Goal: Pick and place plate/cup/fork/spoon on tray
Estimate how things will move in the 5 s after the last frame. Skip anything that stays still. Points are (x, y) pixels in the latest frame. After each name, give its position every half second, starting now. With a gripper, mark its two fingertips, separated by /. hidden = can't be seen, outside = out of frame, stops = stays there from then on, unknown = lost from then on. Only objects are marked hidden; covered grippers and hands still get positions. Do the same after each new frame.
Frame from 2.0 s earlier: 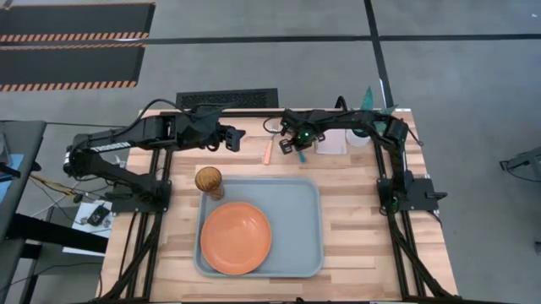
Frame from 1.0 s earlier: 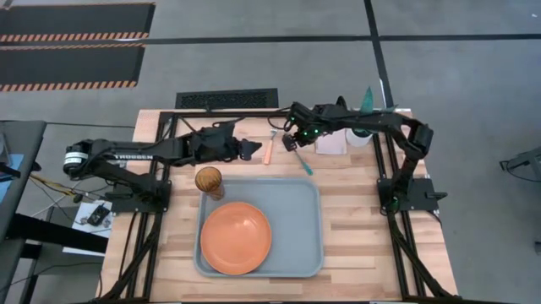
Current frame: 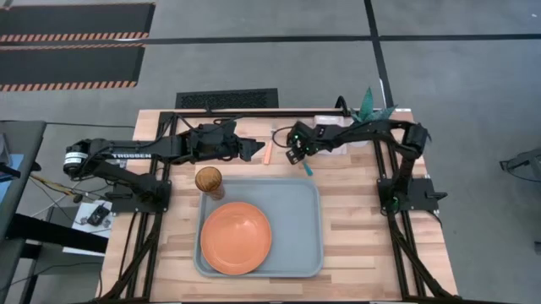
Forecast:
spoon with teal handle: (299, 155) (301, 155) (302, 151) (294, 145) (288, 153) (286, 160) (286, 165) (287, 170) (282, 186) (290, 208) (289, 219)
robot's left gripper: (256, 140)/(264, 143) (255, 141)/(263, 143) (253, 138)/(262, 139) (256, 135)/(265, 134) (272, 143)/(279, 142) (273, 143)/(280, 142) (276, 146)/(279, 146) (276, 147)/(277, 147) (278, 157)/(278, 157) (296, 185)/(296, 185) (290, 201)/(290, 201)
robot's right gripper: (294, 153)/(303, 148) (300, 157)/(301, 156) (299, 151)/(299, 151) (289, 138)/(290, 138) (283, 151)/(283, 151) (282, 164)/(282, 164) (283, 166)/(283, 166) (281, 170)/(283, 168) (298, 184)/(305, 177) (318, 185)/(323, 178) (318, 190)/(323, 182)

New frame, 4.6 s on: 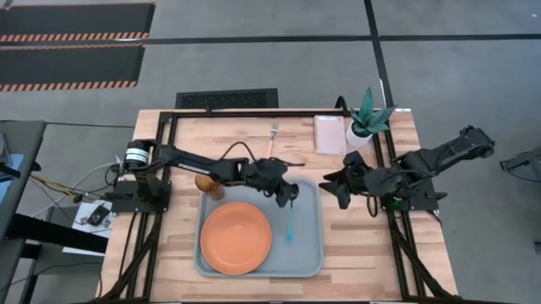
spoon with teal handle: (292, 212) (288, 221) (284, 230) stops
robot's left gripper: (295, 189)/(295, 189) (290, 202)/(290, 202) (288, 207)/(288, 207) (287, 207)/(287, 207) (282, 206)/(285, 208) (280, 205)/(287, 210) (283, 200)/(290, 207) (277, 173)/(286, 179) (265, 137)/(276, 140) (264, 151)/(275, 154) (266, 155)/(268, 156)

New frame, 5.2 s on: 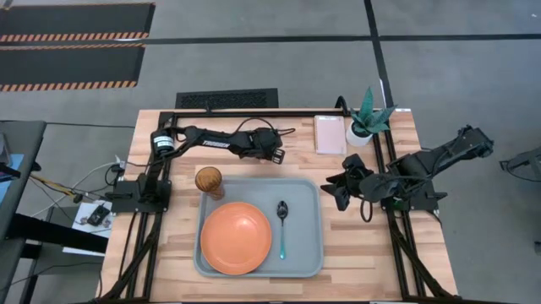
fork with orange handle: (270, 144) hidden hidden hidden hidden (308, 217) (305, 219) (303, 222) (298, 222) (296, 225) (296, 228)
robot's left gripper: (268, 154)/(270, 155) (274, 154)/(276, 154) (285, 171)/(287, 171) (293, 197)/(295, 198) (308, 217)/(310, 217) (306, 227)/(308, 227) (305, 231)/(308, 231) (302, 231)/(305, 231) (298, 231)/(300, 231) (296, 233)/(298, 233) (296, 238)/(298, 238)
robot's right gripper: (320, 187)/(326, 180) (323, 193)/(328, 186) (350, 218)/(357, 210) (353, 225)/(360, 217) (363, 230)/(369, 220) (366, 233)/(371, 223) stops

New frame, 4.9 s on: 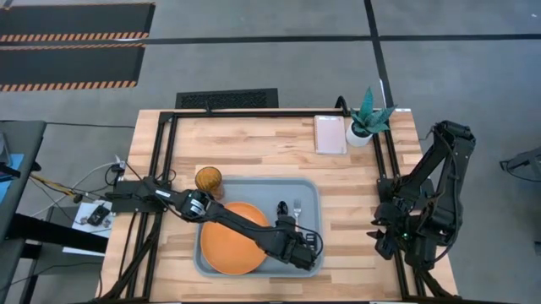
robot's left gripper: (296, 237)/(298, 237) (294, 239)/(299, 239) (297, 237)/(301, 237) (298, 202)/(303, 207) (192, 118)/(195, 120) (159, 120)/(159, 120) (171, 142)/(171, 142) (175, 145)/(175, 145) (174, 142)/(174, 142) (180, 159)/(180, 159) (180, 174)/(180, 174)
robot's right gripper: (367, 232)/(372, 221) (367, 232)/(372, 221) (367, 232)/(372, 221) (362, 190)/(364, 177) (393, 113)/(396, 102) (385, 124)/(386, 115) (375, 140)/(377, 132) (366, 147)/(369, 144) (363, 150)/(367, 147) (356, 163)/(361, 162) (355, 165)/(361, 165)

